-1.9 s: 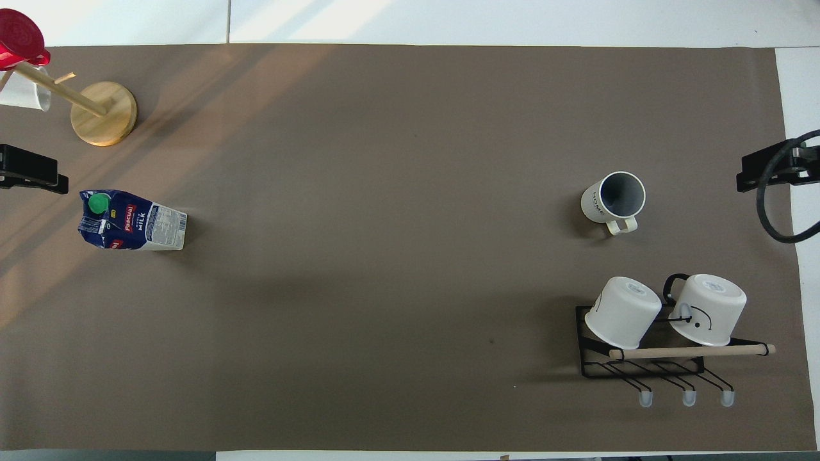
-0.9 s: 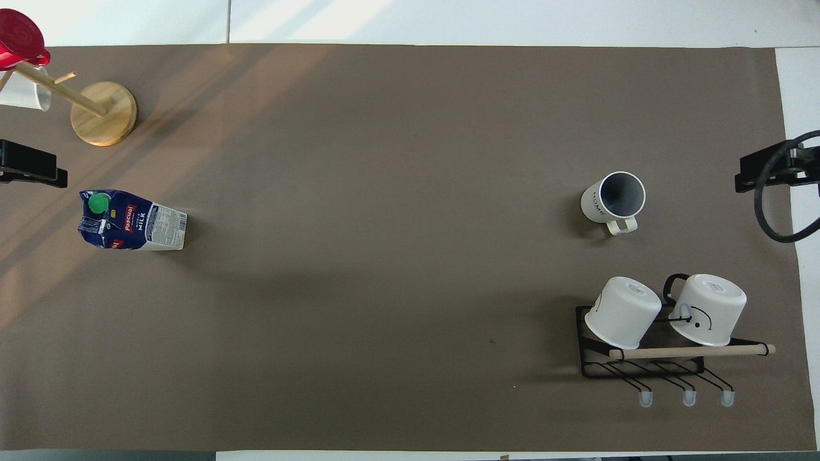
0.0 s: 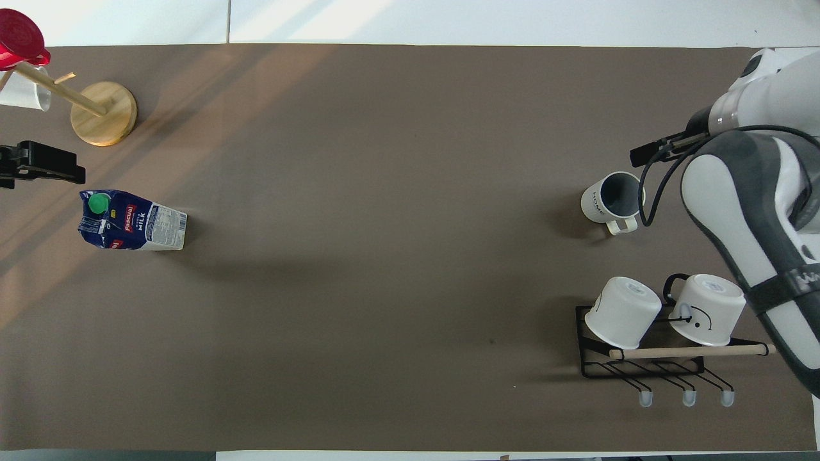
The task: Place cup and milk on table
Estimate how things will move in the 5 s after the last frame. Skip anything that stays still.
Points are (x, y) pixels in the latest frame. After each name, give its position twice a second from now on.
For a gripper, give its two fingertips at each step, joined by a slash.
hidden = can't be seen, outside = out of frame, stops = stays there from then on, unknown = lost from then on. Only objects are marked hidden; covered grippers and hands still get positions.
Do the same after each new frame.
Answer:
white mug with dark interior: (614, 201) (614, 201) (614, 201) (595, 190) (511, 192) (455, 201) (432, 209) stops
blue milk carton: (132, 220) (132, 220) (132, 220) (132, 220) (132, 220) (124, 210) (115, 197) (166, 194) (271, 200) (343, 209) (370, 209)
robot's left gripper: (76, 174)/(9, 180) (111, 180)/(53, 186) (127, 193)/(72, 199) (129, 199)/(75, 204) (127, 200)/(80, 205) (117, 202)/(94, 204) (88, 180)/(62, 181) (139, 176)/(113, 177) (268, 186)/(242, 188) (352, 196)/(328, 200) (376, 195)/(353, 200)
robot's right gripper: (688, 144)/(638, 157) (659, 175)/(618, 196) (646, 183)/(622, 195) (627, 184)/(625, 184) (527, 179)/(525, 180) (453, 200)/(451, 201) (455, 203)/(454, 203) (470, 193)/(448, 195) (597, 148)/(538, 142) (743, 160)/(671, 158) outside/(744, 187)

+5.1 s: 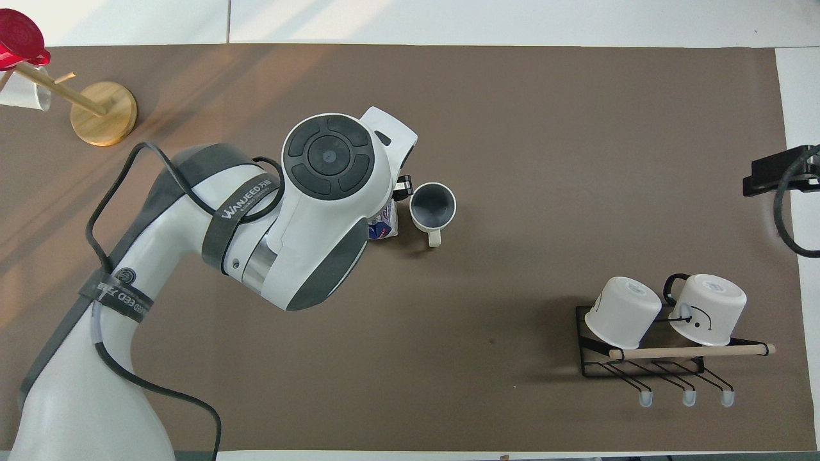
robot's left gripper: (378, 196)/(355, 200) (388, 198)/(366, 203) (388, 196)/(365, 201) (384, 194)/(361, 198) (384, 193)/(360, 198) (396, 181)/(342, 193) (299, 144)/(239, 161) (164, 155)/(97, 164) (66, 171)/outside (43, 173)/outside (51, 186)/outside
robot's right gripper: outside/(751, 187) (810, 187)/(733, 191) (814, 186)/(735, 193) (813, 187)/(735, 193) (813, 187)/(735, 194) (813, 187)/(735, 194) (812, 188)/(734, 193) stops

